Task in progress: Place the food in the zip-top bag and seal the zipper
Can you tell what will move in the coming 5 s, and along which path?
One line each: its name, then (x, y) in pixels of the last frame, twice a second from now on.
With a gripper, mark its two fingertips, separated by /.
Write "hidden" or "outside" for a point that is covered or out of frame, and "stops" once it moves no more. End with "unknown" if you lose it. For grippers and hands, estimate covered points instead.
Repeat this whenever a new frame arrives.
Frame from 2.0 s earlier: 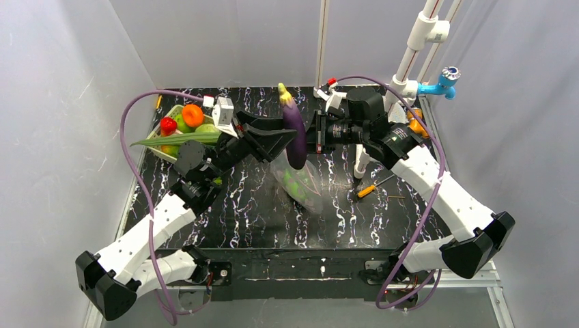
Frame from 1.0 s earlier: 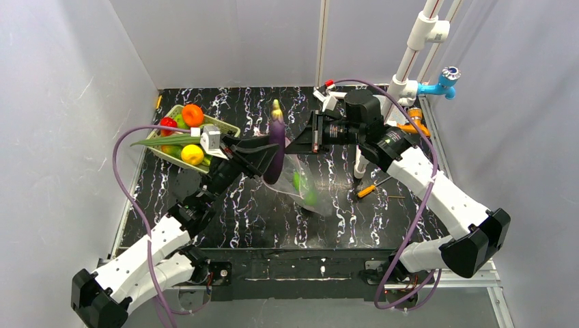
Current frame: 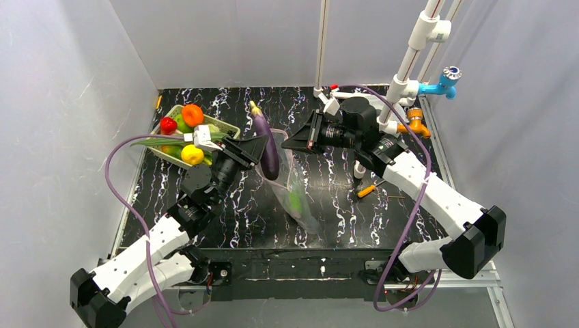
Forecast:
purple eggplant: (266, 144) (272, 147) (273, 150) (275, 148) (277, 148) (277, 159) (279, 174) (293, 173) (304, 172) stops
clear zip-top bag: (288, 181) (295, 181) (298, 181) (291, 174) (291, 169) (290, 169) (282, 168) (292, 167) (301, 166) stops
small green cucumber: (295, 200) (303, 197) (306, 195) (295, 190) (297, 183) (292, 179) (268, 180) (283, 176) (295, 174) stops
dark grape bunch: (308, 222) (317, 217) (321, 212) (311, 206) (311, 198) (304, 199) (278, 209) (291, 207) (302, 206) stops
robot's left gripper: (260, 137)/(266, 135) (267, 141)/(274, 139) (270, 147)/(281, 146) (258, 152)/(279, 156) (264, 161)/(272, 162) (273, 157)/(273, 157) (262, 157)/(263, 157) (255, 154)/(275, 155) (202, 143)/(233, 142) (185, 149)/(213, 143) (178, 144)/(205, 142)
robot's right gripper: (283, 143)/(283, 143) (281, 142)/(281, 142) (282, 141)/(282, 141) (285, 139)/(285, 139) (285, 139)/(285, 139) (288, 143)/(288, 143) (298, 142)/(298, 142) (304, 141)/(304, 141) (310, 140)/(310, 140) (311, 143)/(311, 143) (311, 146)/(311, 146)

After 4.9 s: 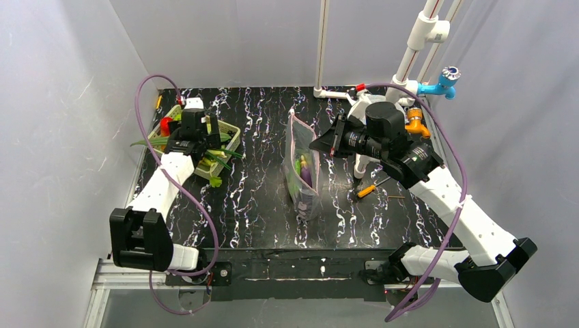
purple eggplant: (305, 173) (308, 175) (311, 177) (311, 177) (310, 177) (310, 177) (309, 177) (308, 177) (308, 177) (308, 178) (319, 189)
clear zip-top bag: (302, 167) (304, 168) (307, 169) (306, 169) (306, 169) (305, 169) (305, 169) (304, 169) (303, 169) (303, 169) (314, 181)
yellow pear: hidden hidden hidden hidden hidden hidden hidden (227, 135) (284, 139) (294, 149) (286, 153)
small green cucumber: (296, 176) (299, 176) (303, 176) (303, 176) (302, 176) (302, 176) (301, 176) (300, 176) (299, 176) (298, 179) (313, 195)
dark grape bunch: (305, 205) (307, 207) (310, 208) (310, 208) (310, 208) (310, 208) (309, 208) (308, 208) (308, 207) (309, 208) (328, 218)
robot's left gripper: (182, 143)/(210, 140) (180, 146)/(206, 145) (182, 150)/(204, 149) (172, 148)/(197, 144) (176, 155)/(199, 152) (179, 155)/(197, 152) (187, 150)/(205, 146) (226, 141)/(240, 139) (285, 142)/(288, 149) (278, 160)/(288, 158) (277, 160)/(288, 157)

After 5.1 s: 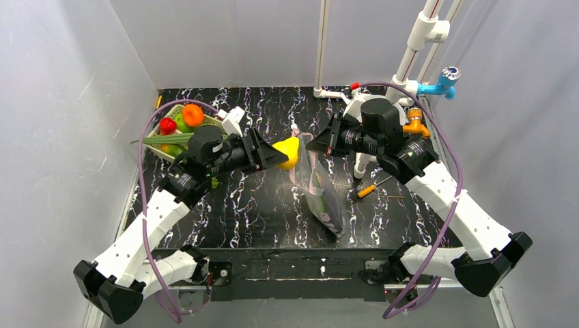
purple eggplant: (321, 191) (302, 182) (307, 179) (308, 181) (299, 182) (299, 184) (297, 176) (300, 177) (303, 180) stops
clear zip-top bag: (316, 183) (301, 171) (303, 169) (302, 169) (292, 170) (293, 173) (294, 169) (297, 169) (299, 171) stops
yellow pear: (285, 153) (287, 154) (286, 158) (286, 163) (281, 157) (280, 157) (301, 200) (303, 200) (305, 202) stops
small green cucumber: (316, 198) (291, 185) (299, 179) (300, 180) (291, 179) (292, 182) (289, 180) (289, 183) stops
dark grape bunch: (331, 220) (309, 206) (309, 208) (313, 204) (304, 206) (307, 210) (302, 209) (305, 209) (308, 211) stops
robot's left gripper: (276, 161)/(287, 157) (277, 160)/(287, 160) (275, 167)/(286, 167) (275, 169)/(288, 163) (273, 165)/(284, 151) (271, 166)/(285, 150) (263, 163)/(279, 154) (226, 160)/(251, 154) (191, 161)/(214, 151) (168, 136)/(186, 124) (157, 127)/(175, 115)
robot's right gripper: (307, 145)/(307, 145) (307, 144)/(307, 144) (306, 144)/(306, 144) (300, 146)/(300, 146) (289, 145)/(289, 145) (291, 146)/(291, 146) (296, 146)/(296, 146) (303, 149)/(303, 149) (307, 155)/(307, 155) stops

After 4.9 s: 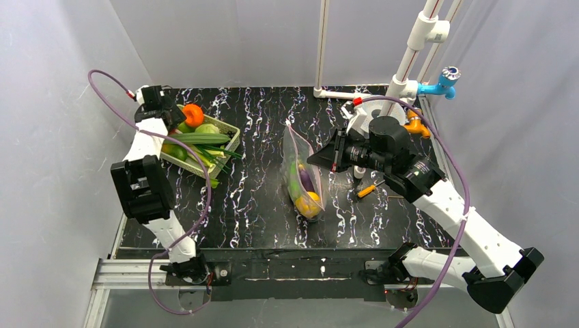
red tomato: hidden (168, 125) (168, 125) (168, 120) (205, 130) (276, 156) (288, 160) (293, 171) (301, 178) (295, 182) (295, 186)
robot's left gripper: (161, 133)/(178, 120) (157, 125)/(174, 114) (160, 128)/(172, 120) (153, 118)/(165, 108) (215, 130)/(224, 120) (264, 151)/(266, 156) (290, 155)/(295, 159) (288, 155)/(297, 158) (284, 150)/(300, 154) (265, 153)/(282, 159) (221, 156)/(246, 159)
robot's right gripper: (308, 158)/(308, 158) (308, 158)/(308, 158) (308, 159)/(308, 159) (306, 157)/(306, 157) (301, 153)/(301, 153) (298, 146)/(298, 146) stops

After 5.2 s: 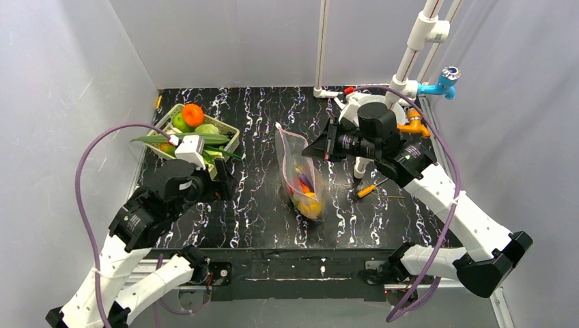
orange fruit: (193, 115) (193, 115) (193, 115) (193, 115) (191, 117) (187, 109) (237, 112) (275, 140) (296, 159) (299, 166) (299, 168)
robot's left gripper: (210, 179)/(238, 179) (197, 150)/(226, 145) (183, 116)/(208, 109) (179, 116)/(202, 109) (180, 119)/(199, 114) (172, 106)/(193, 100) (255, 115)/(265, 110) (291, 140)/(291, 154) (305, 162)/(313, 176) (294, 162)/(307, 177) (291, 155)/(309, 176)

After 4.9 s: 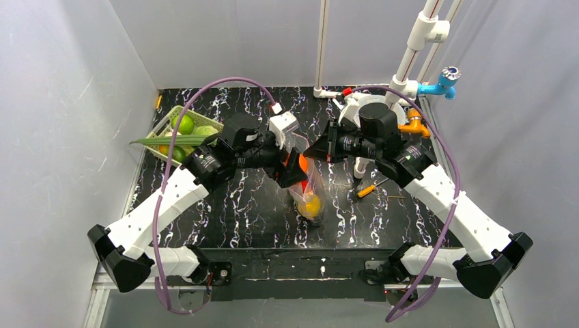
orange fruit: (299, 167) (302, 173) (306, 179) stops
robot's left gripper: (293, 160)/(308, 177) (290, 154)/(309, 174) (246, 131)/(276, 145) (187, 140)/(220, 133) (171, 154)/(196, 143) (172, 159)/(186, 152) (169, 151)/(181, 147) (169, 151)/(179, 147) (166, 151)/(178, 147) (170, 150)/(176, 148) (174, 147)/(178, 146)

